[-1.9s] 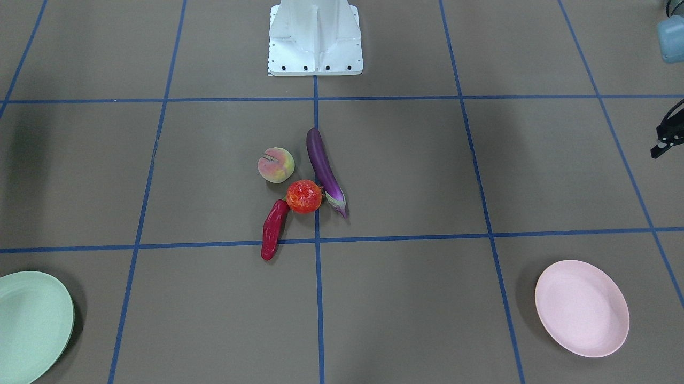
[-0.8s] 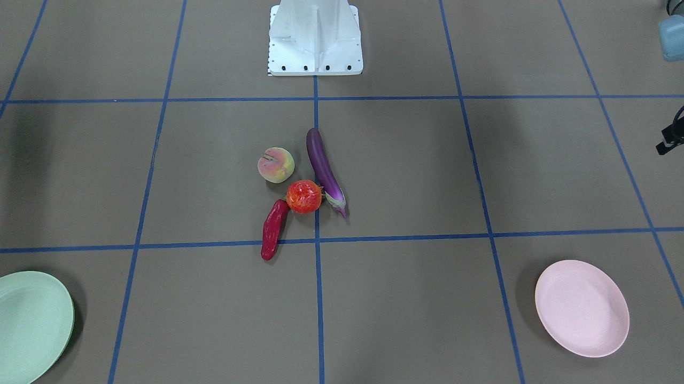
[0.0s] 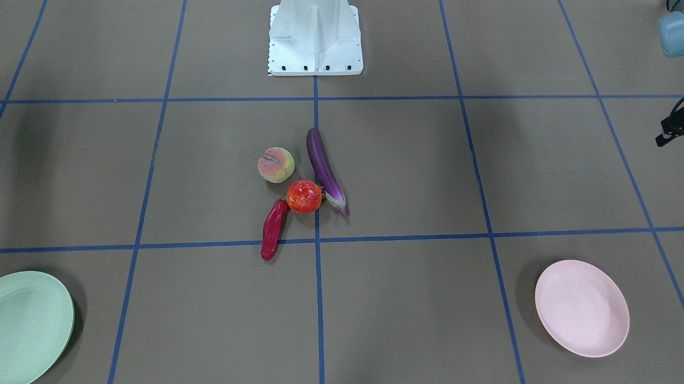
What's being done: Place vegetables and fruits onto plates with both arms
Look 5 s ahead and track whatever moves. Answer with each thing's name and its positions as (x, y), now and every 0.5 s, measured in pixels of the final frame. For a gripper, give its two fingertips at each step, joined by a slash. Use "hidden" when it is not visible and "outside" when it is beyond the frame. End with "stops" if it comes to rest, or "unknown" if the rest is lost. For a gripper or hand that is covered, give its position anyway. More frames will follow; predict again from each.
purple eggplant: (325, 172) (325, 172) (325, 172) (325, 172) (325, 172) (325, 172) (335, 175) (367, 186) (399, 196) (422, 204) (423, 204)
robot's left gripper: outside/(659, 144) (632, 150)/(593, 149) (471, 143)/(434, 145) (368, 137)/(331, 140) (342, 150)/(306, 154) (337, 156)/(304, 160) (330, 161)/(307, 163) (344, 173)/(330, 176) (407, 188)/(392, 192) (415, 189)/(400, 193) (414, 189)/(400, 193)
robot's right gripper: outside outside outside (42, 169)/(10, 180) (125, 182)/(88, 187) (167, 183)/(130, 186) (196, 174)/(158, 177) (233, 164)/(196, 166) (270, 164)/(235, 164) (289, 166)/(255, 167) (292, 163)/(259, 164)

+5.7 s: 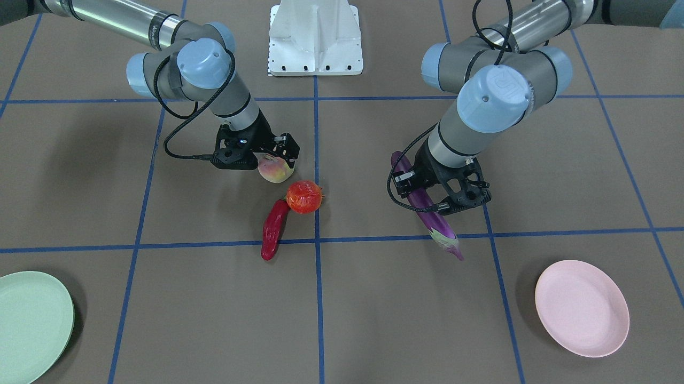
purple eggplant: (424, 205) (486, 232) (547, 258) (608, 285) (598, 301) (587, 316) stops
peach: (276, 164) (241, 185) (207, 205) (172, 226) (92, 271) (16, 314) hidden hidden hidden hidden hidden
robot's left gripper: (418, 191)/(403, 195) (437, 201)/(422, 206) (533, 238)/(517, 243) (594, 268)/(580, 276) (601, 285)/(587, 292) (615, 297)/(582, 317) (562, 296)/(529, 319) (459, 261)/(426, 281) (365, 238)/(331, 245) (317, 236)/(275, 231) (302, 247)/(264, 236)
robot's right gripper: (292, 166)/(258, 165) (292, 167)/(262, 165) (280, 177)/(250, 174) (193, 224)/(163, 216) (82, 286)/(50, 273) (22, 324)/outside outside (7, 334)/outside (32, 307)/outside (65, 276)/(32, 259) (85, 248)/(52, 234)

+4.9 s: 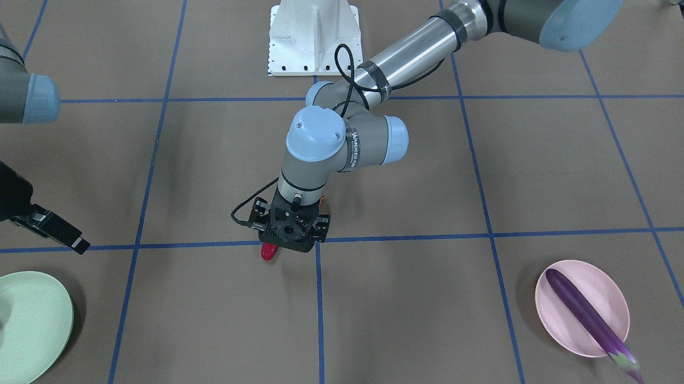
red chili pepper: (275, 227) (275, 227) (275, 227) (275, 227) (290, 253) (322, 293) (436, 307) (549, 321) (569, 321) (567, 318) (564, 315)
red pomegranate: (305, 196) (305, 196) (305, 196) (305, 196) hidden hidden hidden (349, 198) stops
robot's left gripper: (303, 246)/(264, 236) (293, 241)/(256, 230) (289, 235)/(255, 224) (286, 231)/(257, 222) (274, 234)/(259, 231) (326, 287)/(309, 291) (465, 323)/(451, 332) (562, 326)/(550, 336) (582, 317)/(572, 328) (577, 315)/(563, 329) (576, 310)/(547, 337)
robot's right gripper: (84, 250)/(51, 236) (87, 242)/(55, 229) (98, 236)/(67, 223) (104, 231)/(74, 217) (108, 229)/(77, 215) (163, 209)/(131, 198) (236, 197)/(201, 190) (303, 199)/(267, 191) (330, 190)/(294, 184) (350, 188)/(315, 182) (360, 193)/(325, 188)

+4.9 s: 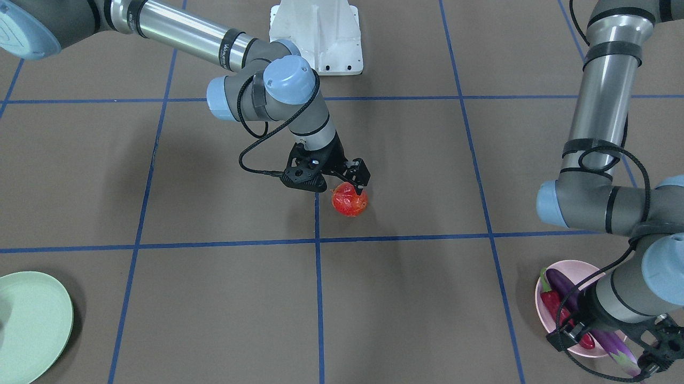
red pomegranate: (349, 198) (349, 198) (349, 198) (349, 198) (349, 198) (313, 222) (198, 258) (52, 297) (22, 302) (20, 299) (18, 297)
robot's left gripper: (580, 311)/(551, 338) (563, 284)/(533, 311) (567, 244)/(536, 269) (567, 241)/(536, 265) (566, 236)/(534, 260) (571, 212)/(536, 232) (589, 184)/(549, 193) (589, 182)/(549, 191) (589, 182)/(549, 191) (594, 176)/(553, 183) (610, 154)/(567, 154)
robot's right gripper: (359, 193)/(324, 187) (361, 196)/(327, 190) (367, 197)/(333, 191) (365, 200)/(331, 194) (365, 204)/(336, 197) (343, 221)/(314, 214) (209, 278)/(176, 272) (67, 307)/(28, 300) (33, 308)/outside (35, 291)/outside outside

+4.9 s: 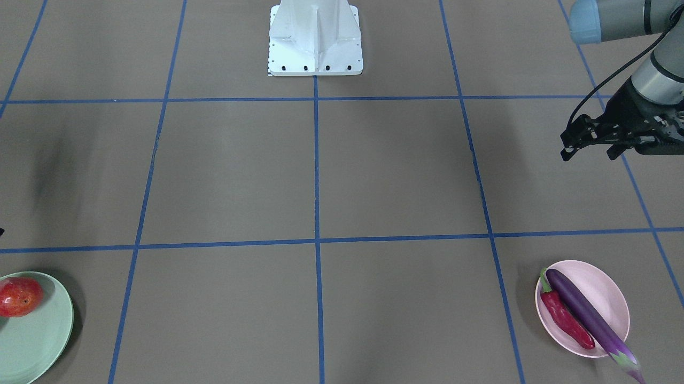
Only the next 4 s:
robot's left gripper: (607, 158)/(564, 158) (631, 139)/(588, 135) (683, 125)/(640, 119) outside/(660, 119) outside/(661, 124) outside/(664, 124) outside/(678, 123) outside/(681, 127) outside/(681, 126)

